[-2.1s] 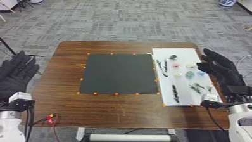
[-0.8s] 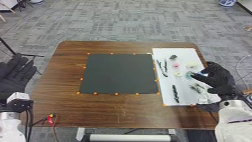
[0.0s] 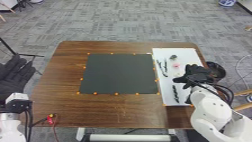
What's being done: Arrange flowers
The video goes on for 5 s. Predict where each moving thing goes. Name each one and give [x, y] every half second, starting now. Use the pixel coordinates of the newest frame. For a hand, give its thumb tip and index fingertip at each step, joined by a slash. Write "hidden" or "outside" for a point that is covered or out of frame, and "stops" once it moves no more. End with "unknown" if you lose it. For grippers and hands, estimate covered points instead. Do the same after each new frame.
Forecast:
left hand: [0, 64]/[18, 55] [3, 64]/[20, 55] [4, 64]/[22, 55] [4, 64]/[21, 55] [2, 65]/[19, 56] [0, 68]/[16, 60] [0, 76]/[14, 67] [0, 78]/[16, 69] [3, 75]/[22, 67] [9, 72]/[27, 65] [12, 70]/[30, 62]
right hand: [173, 80]/[187, 66] [169, 89]/[180, 75] [169, 94]/[176, 81] [171, 93]/[175, 82] [169, 92]/[172, 81] [163, 86]/[168, 75] [140, 74]/[146, 63] [112, 67]/[117, 56] [98, 69]/[103, 58] [101, 76]/[107, 67] [101, 78]/[108, 68]

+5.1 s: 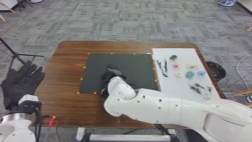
left hand: [12, 69]/[30, 62] [14, 68]/[31, 60] [13, 67]/[31, 59] [11, 67]/[30, 59] [7, 70]/[26, 61] [2, 73]/[22, 63] [0, 75]/[18, 65] [0, 75]/[15, 64] [0, 75]/[13, 64] [0, 76]/[12, 66] [0, 77]/[13, 67]
right hand: [101, 78]/[108, 68] [100, 77]/[107, 68] [99, 77]/[107, 68] [96, 75]/[107, 68] [94, 80]/[103, 72] [91, 86]/[99, 76] [93, 86]/[101, 74] [130, 71]/[139, 55] [172, 68]/[181, 52] [201, 81]/[208, 66] [206, 91]/[214, 78]

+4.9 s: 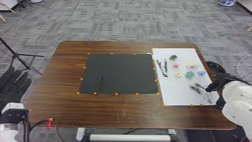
branched yellow-green sprig: [202, 91] [202, 91] [202, 92] [185, 83] [167, 74] [150, 65] [134, 69] [122, 73] [120, 77] [118, 80] [119, 82]
left hand: [0, 77]/[13, 67] [0, 77]/[13, 68] [0, 78]/[15, 69] [0, 77]/[15, 68] [0, 77]/[15, 68] [0, 77]/[15, 67] [0, 75]/[17, 66] [1, 73]/[18, 65] [0, 75]/[17, 66] [0, 77]/[17, 68] [0, 77]/[17, 69]
right hand: [206, 90]/[215, 77] [204, 95]/[211, 83] [206, 97]/[210, 87] [188, 87]/[192, 78] [170, 77]/[174, 69] [152, 68]/[156, 60] [134, 72]/[139, 63] [120, 76]/[126, 66] [119, 79]/[125, 70] [118, 83]/[125, 73] [112, 87]/[121, 78]

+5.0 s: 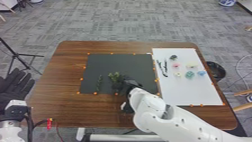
forked dark green stem: [163, 68] [163, 68] hidden hidden [163, 68] [163, 68] [163, 68] [163, 68] [163, 68] [158, 69] [149, 71]
left hand: [0, 77]/[17, 69] [0, 78]/[16, 69] [0, 80]/[12, 71] [0, 80]/[13, 71] [0, 80]/[14, 71] [0, 80]/[16, 71] [1, 79]/[19, 71] [2, 79]/[21, 71] stops
right hand: [112, 87]/[121, 78] [115, 86]/[122, 77] [138, 67]/[150, 56] [147, 69]/[156, 58] [156, 70]/[162, 59] [160, 70]/[164, 60] [160, 71]/[163, 60] [160, 71]/[162, 60] [160, 71]/[162, 61] [157, 70]/[159, 62] [150, 69]/[154, 64]

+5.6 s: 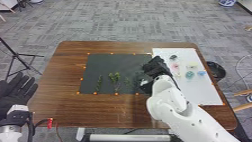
forked dark green stem: [139, 73] [138, 85] stops
small pale yellow flower: [178, 75] [178, 75] [178, 75] [178, 75] [178, 75] [178, 75] [178, 75] hidden hidden hidden [172, 74]
right hand: [143, 69]/[148, 65] [142, 87]/[148, 81] [141, 86]/[147, 77] [140, 85]/[147, 75] [139, 87]/[144, 77] [135, 88]/[139, 77] [143, 81]/[147, 72] [161, 73]/[164, 65] [173, 76]/[176, 66] [176, 76]/[178, 67] [172, 76]/[172, 69]

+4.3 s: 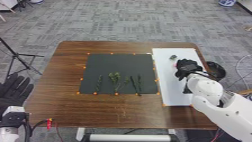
small pale yellow flower: hidden [178, 75] [163, 72] [142, 70] [101, 71] [84, 75] hidden hidden hidden hidden hidden
left hand: [0, 83]/[17, 73] [0, 82]/[16, 72] [1, 79]/[19, 71] [1, 79]/[21, 72] [1, 82]/[19, 74] [2, 77]/[20, 70] [2, 76]/[20, 68] [2, 75]/[20, 67] [4, 75]/[22, 67] [2, 76]/[20, 67] [1, 77]/[19, 68]
right hand: [176, 75]/[177, 65] [177, 78]/[178, 70] [163, 74]/[164, 67] [143, 71]/[143, 65] [103, 72]/[101, 65] [85, 76]/[81, 69] [83, 79]/[78, 70] [81, 82]/[75, 72] [80, 87]/[74, 81] [81, 86]/[76, 79] [82, 85]/[78, 78]

